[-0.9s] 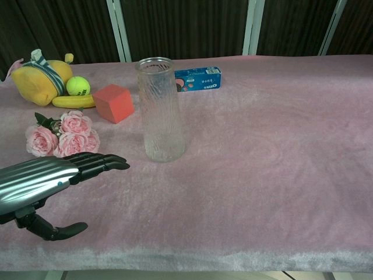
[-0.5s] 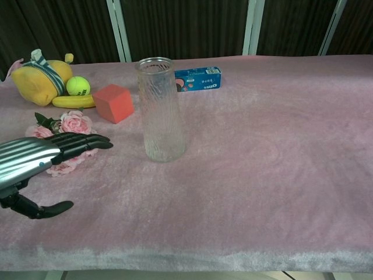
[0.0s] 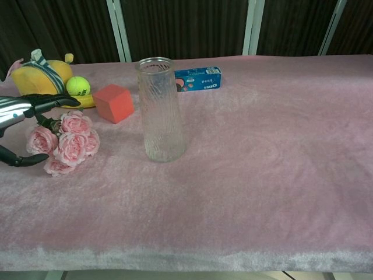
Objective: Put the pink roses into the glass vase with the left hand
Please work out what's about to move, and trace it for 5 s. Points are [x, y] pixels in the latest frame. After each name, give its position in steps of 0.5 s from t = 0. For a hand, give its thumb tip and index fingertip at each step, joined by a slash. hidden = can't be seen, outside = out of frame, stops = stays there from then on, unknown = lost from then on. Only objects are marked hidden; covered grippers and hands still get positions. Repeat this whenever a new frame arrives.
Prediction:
pink rose bouquet: [63, 142] [61, 145] [47, 128] [19, 47] [43, 10] [110, 15] [135, 16] [125, 18] [123, 27] [130, 36] [133, 39]
left robot hand: [48, 156]/[80, 104] [52, 166]/[82, 121] [45, 160]/[72, 138] outside outside outside outside outside outside outside outside

